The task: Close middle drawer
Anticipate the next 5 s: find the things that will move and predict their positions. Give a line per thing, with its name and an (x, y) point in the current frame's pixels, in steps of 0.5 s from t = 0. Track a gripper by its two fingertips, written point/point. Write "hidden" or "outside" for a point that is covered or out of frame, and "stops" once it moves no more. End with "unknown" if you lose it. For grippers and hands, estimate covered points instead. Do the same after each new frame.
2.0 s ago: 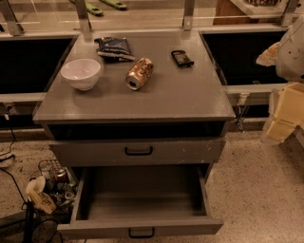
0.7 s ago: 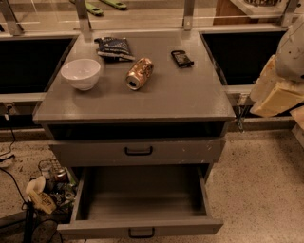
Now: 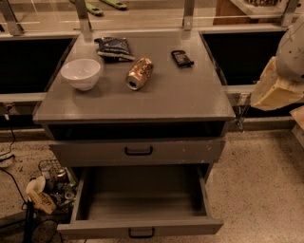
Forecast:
robot gripper: (253, 106)/(252, 98) (251, 110)/(250, 102) (249, 118)/(248, 110) (240, 135)/(239, 127) (237, 147)/(235, 139) (235, 156)/(234, 149) (236, 168)/(235, 161) (233, 180)/(232, 172) (230, 191)/(228, 183) (226, 202)/(224, 195) (222, 215)/(220, 208)

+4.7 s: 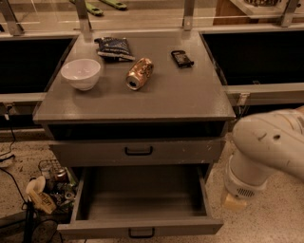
robot gripper: (225, 206)/(223, 198) (221, 220)/(219, 213) (218, 234)/(216, 228) (215, 241)/(213, 239) outside outside outside outside outside outside outside

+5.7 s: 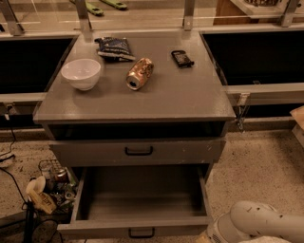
gray middle drawer: (141, 204) (141, 204) (141, 204) (141, 204) (141, 197) stops
robot gripper: (199, 241)/(197, 241) (198, 241)/(194, 236) (197, 241)/(193, 234) (192, 241)/(194, 236) (189, 241)/(193, 241) (187, 241)/(192, 240) (189, 241)/(193, 236) (192, 241)/(193, 235) (195, 241)/(192, 233) (197, 238)/(192, 230) (196, 234)/(192, 225)

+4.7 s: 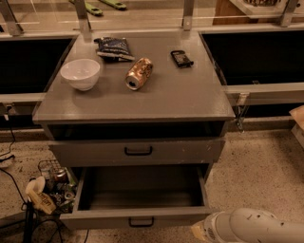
gray middle drawer: (141, 197) (141, 197) (141, 197) (141, 197) (141, 195) (141, 194) (141, 192) stops
robot gripper: (196, 236)/(191, 227) (196, 234)/(192, 224) (196, 233)/(192, 223) (195, 232)/(191, 223) (193, 229)/(189, 220) (190, 226)/(187, 216) (189, 222)/(185, 213) (186, 222)/(183, 214) (180, 224)/(178, 217) (174, 225)/(173, 220) (176, 224)/(175, 218)

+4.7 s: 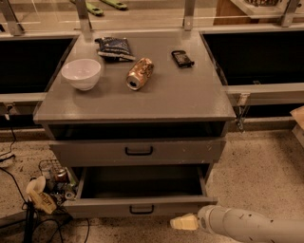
gray middle drawer: (141, 189) (141, 189) (141, 189) (141, 189) (141, 187) (141, 185) (141, 182) (141, 181) (141, 181) (141, 178) (141, 175)
robot gripper: (171, 225)/(171, 221) (178, 224)/(176, 217) (184, 222)/(181, 214) (188, 220)/(185, 211) (187, 215)/(185, 206) (187, 210)/(184, 201) (186, 206)/(183, 197) (184, 204)/(182, 195) (183, 202)/(181, 194) (183, 197)/(180, 188) (181, 193)/(179, 185)

